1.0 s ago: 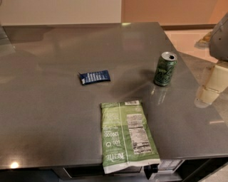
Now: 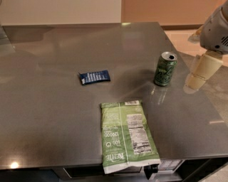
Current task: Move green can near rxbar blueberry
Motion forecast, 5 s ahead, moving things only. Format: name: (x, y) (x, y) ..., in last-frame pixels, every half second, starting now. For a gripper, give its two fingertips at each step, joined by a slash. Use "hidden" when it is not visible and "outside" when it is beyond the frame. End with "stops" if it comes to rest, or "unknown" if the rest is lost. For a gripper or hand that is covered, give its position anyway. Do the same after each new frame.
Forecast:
green soda can: (165, 69) (165, 69) (165, 69) (165, 69) (163, 67) (160, 65) (150, 62) (135, 61) (126, 63) (123, 66) (119, 70)
robot gripper: (189, 90)/(190, 39) (179, 83)/(184, 40) (171, 79)/(178, 42) (165, 78)/(171, 49) (162, 74)/(166, 52) (159, 68)/(162, 53) (149, 65)/(151, 52) (134, 64)/(137, 51) (125, 65)/(127, 53) (121, 69)/(123, 56) (118, 72)/(120, 60)

